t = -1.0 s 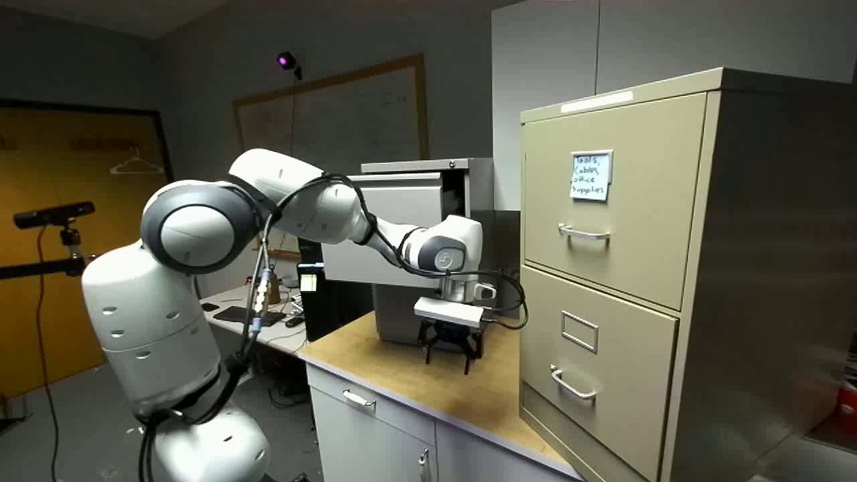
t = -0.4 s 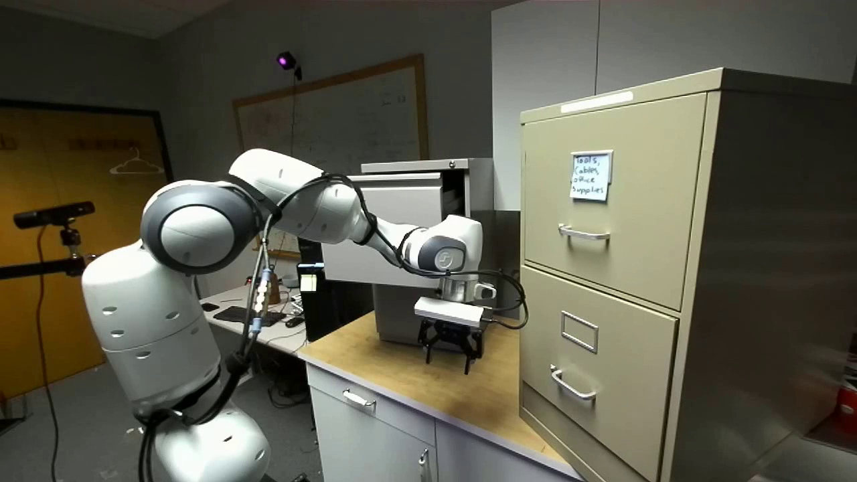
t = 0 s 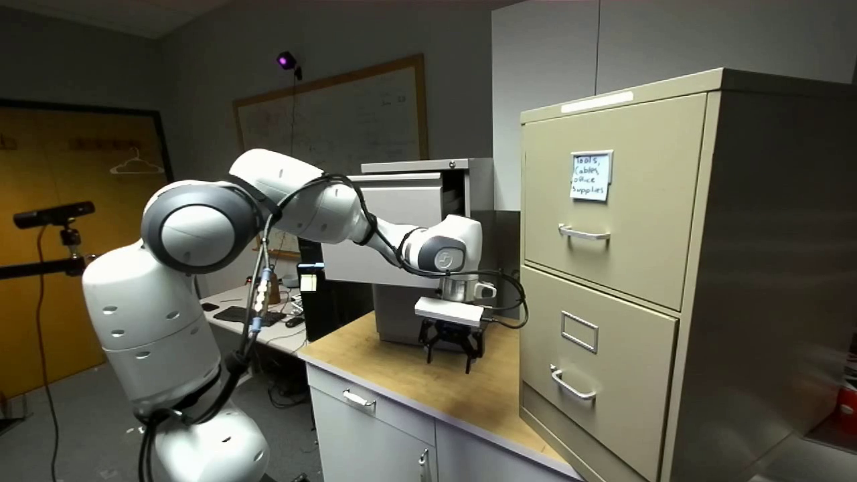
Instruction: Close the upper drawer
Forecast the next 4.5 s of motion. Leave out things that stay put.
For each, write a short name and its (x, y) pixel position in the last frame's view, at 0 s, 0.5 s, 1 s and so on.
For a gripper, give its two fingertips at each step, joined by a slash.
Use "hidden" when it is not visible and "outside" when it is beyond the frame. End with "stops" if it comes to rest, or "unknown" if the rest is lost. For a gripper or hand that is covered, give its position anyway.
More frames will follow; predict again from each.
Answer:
gray metal cabinet drawer: (392, 229) (392, 229) (392, 229) (392, 229) (392, 229) (394, 228) (399, 226) (403, 223) (408, 220) (414, 219)
gripper: (467, 371)/(432, 362) (471, 348)/(436, 343) (468, 302)/(438, 303) (445, 270)/(434, 272) (426, 247)/(424, 247) (419, 239)/(417, 240) (409, 237)/(407, 238) (411, 232)/(409, 233) (415, 225)/(413, 225) (419, 222)/(417, 222)

